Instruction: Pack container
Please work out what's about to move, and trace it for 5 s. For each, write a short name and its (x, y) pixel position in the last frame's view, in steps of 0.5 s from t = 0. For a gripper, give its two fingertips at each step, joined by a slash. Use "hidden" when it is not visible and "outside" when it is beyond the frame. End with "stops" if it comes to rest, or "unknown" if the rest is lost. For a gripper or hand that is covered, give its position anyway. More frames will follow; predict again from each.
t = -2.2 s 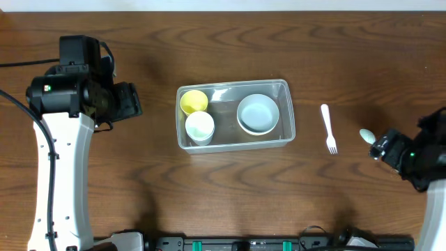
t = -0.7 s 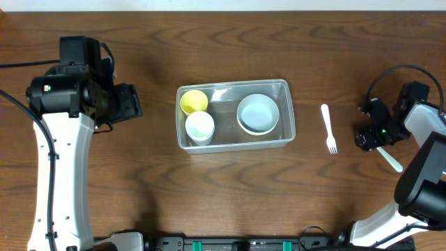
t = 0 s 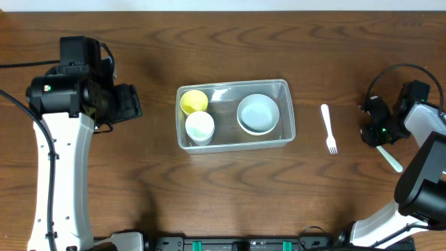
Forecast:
mint green plastic spoon: (380, 150) (380, 149) (362, 124) (293, 108) (249, 129) (248, 131) (246, 137) stops
robot's right gripper: (364, 139)/(376, 135) (366, 137)/(375, 134) (360, 95)/(370, 91) (260, 103)/(266, 93) (234, 131)/(238, 122) (231, 130)/(237, 117) (230, 122)/(240, 105) (334, 87)/(366, 82) (346, 116)/(375, 115) (326, 137)/(352, 134) (323, 137)/(349, 133)

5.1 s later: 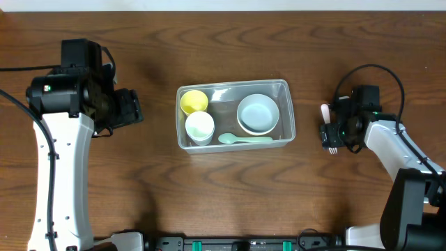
white plastic fork: (329, 129) (329, 129) (329, 129) (329, 129) (326, 123) (303, 106) (253, 126) (247, 134) stops
robot's left gripper: (110, 120)/(138, 113) (110, 121)/(138, 113) (110, 121)/(138, 114) (110, 122)/(138, 114) (110, 122)/(138, 114) (110, 122)/(138, 114) (110, 122)/(138, 114) (110, 122)/(138, 114) (110, 120)/(138, 112) (125, 84)/(163, 85) (124, 89)/(163, 90)
robot's right gripper: (323, 138)/(349, 134) (319, 135)/(342, 132) (320, 134)/(339, 132) (327, 133)/(332, 132) (328, 131)/(331, 131) (304, 92)/(306, 91) (259, 132)/(259, 130) (254, 139)/(255, 130) (248, 118)/(257, 101) (310, 66)/(347, 60) (323, 73)/(362, 72)

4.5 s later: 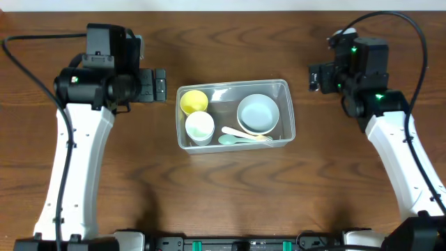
robot's left gripper: (125, 84)/(163, 85) (124, 89)/(163, 90) (120, 132)/(161, 136) (121, 153)/(161, 158) (121, 153)/(161, 158) (121, 154)/(161, 158) (121, 154)/(161, 158) (121, 154)/(161, 158) (121, 154)/(161, 158) (121, 156)/(161, 160) (117, 161)/(156, 162)
robot's right gripper: (310, 66)/(347, 60) (323, 73)/(362, 72) (338, 118)/(380, 122) (338, 135)/(378, 142) (338, 138)/(378, 145) (333, 156)/(370, 161) (324, 137)/(364, 134) (315, 144)/(354, 137) stops

